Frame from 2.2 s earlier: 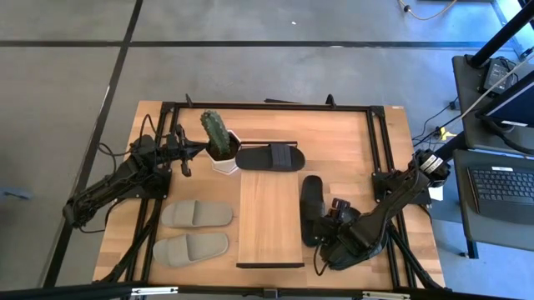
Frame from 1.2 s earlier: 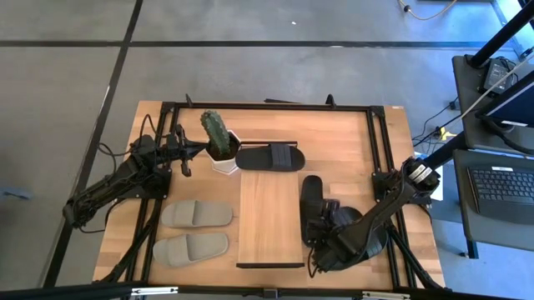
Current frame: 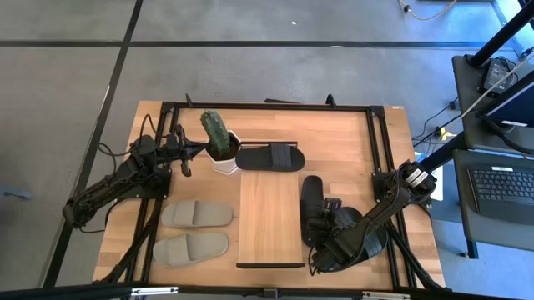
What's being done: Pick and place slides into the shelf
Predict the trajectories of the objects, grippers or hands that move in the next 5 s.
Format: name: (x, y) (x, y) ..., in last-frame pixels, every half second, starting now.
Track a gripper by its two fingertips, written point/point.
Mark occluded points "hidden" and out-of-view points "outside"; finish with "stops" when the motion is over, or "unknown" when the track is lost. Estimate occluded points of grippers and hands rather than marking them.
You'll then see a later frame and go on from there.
black slide sandal: (312, 211) (317, 209) (322, 210) (324, 211) (334, 208) (343, 199) (343, 191) (343, 183) (328, 184) (299, 195) (286, 201)
robot's right gripper: (319, 215)/(319, 212) (329, 205)/(329, 204) (331, 204)/(332, 204) (334, 207)/(334, 207) (336, 202)/(337, 202) (347, 189)/(347, 189) (356, 178)/(356, 177) (359, 167)/(359, 166) (347, 176)/(347, 175) (311, 204)/(310, 204) (303, 197)/(303, 197)

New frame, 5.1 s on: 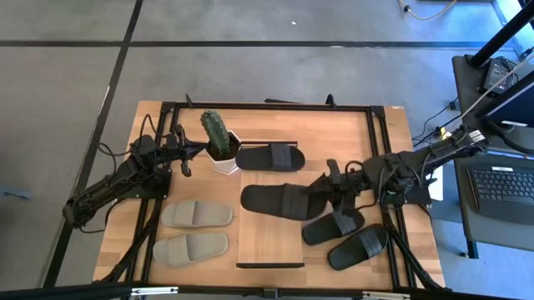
black slide sandal: (284, 202) (271, 182) (269, 187) (270, 180) stops
robot's right gripper: (302, 193)/(302, 193) (288, 175)/(288, 174) (283, 179)/(283, 178) (285, 173)/(284, 173) (286, 175)/(284, 172) (286, 174)/(285, 171) (289, 175)/(288, 171) (289, 175)/(288, 171) (289, 175)/(288, 172) (290, 176)/(288, 171) (289, 173)/(286, 165)

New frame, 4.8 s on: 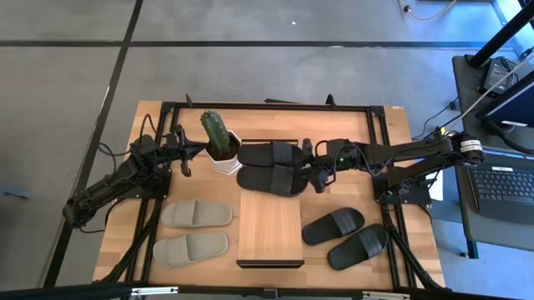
robot's right gripper: (289, 174)/(286, 166) (289, 168)/(287, 160) (290, 170)/(288, 162) (291, 168)/(289, 159) (293, 168)/(291, 159) (296, 168)/(294, 159) (310, 178)/(308, 168) (313, 190)/(312, 180) (310, 191)/(309, 181) (318, 190)/(318, 181) (333, 208)/(336, 199)

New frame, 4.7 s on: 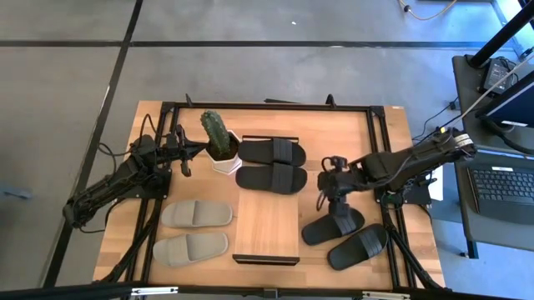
black slide sandal: (333, 226) (333, 226) (333, 226) (333, 226) (333, 226) (333, 226) (332, 226) (331, 226) (330, 228) (333, 228) (347, 217)
robot's right gripper: (325, 195)/(325, 186) (338, 215)/(342, 206) (335, 213)/(340, 206) (342, 217)/(347, 212) (346, 220)/(351, 217) (345, 220)/(351, 218) (343, 222)/(348, 220) (343, 223)/(348, 219) (344, 223)/(344, 222) (343, 226)/(343, 226) (356, 221)/(356, 221)

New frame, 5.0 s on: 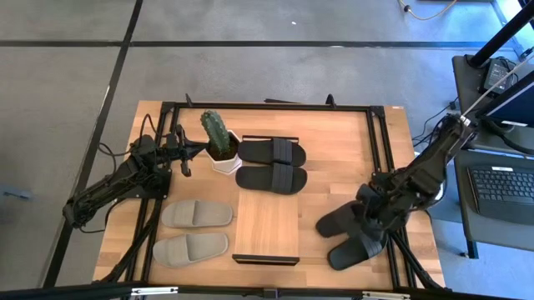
black slide sandal: (347, 217) (348, 219) (337, 205) (317, 202) (294, 203) (270, 204) (270, 205) (269, 206) (268, 208) stops
robot's right gripper: (356, 221)/(356, 221) (364, 219)/(364, 218) (361, 209)/(361, 209) (337, 204)/(337, 204) (299, 206)/(299, 206) (291, 207)/(291, 207) (291, 206)/(291, 206) (290, 208)/(290, 208) stops

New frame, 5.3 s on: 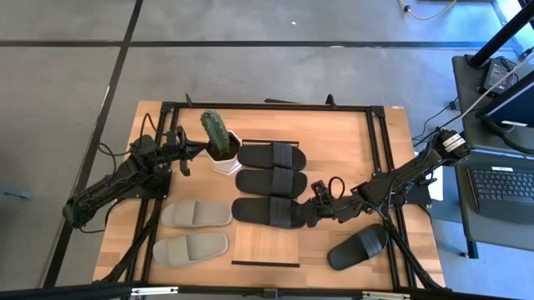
black slide sandal: (358, 247) (358, 247) (358, 247) (358, 247) (358, 247) (358, 247) (358, 247) (358, 247) (358, 247) (352, 253) (343, 260)
robot's right gripper: (287, 211)/(288, 209) (287, 209)/(289, 207) (289, 210)/(292, 209) (309, 213)/(311, 210) (338, 233)/(340, 230) (357, 230)/(363, 228) (368, 228)/(376, 226) (376, 231)/(384, 228) (378, 232)/(386, 229) (369, 241)/(377, 238) (353, 240)/(361, 237)

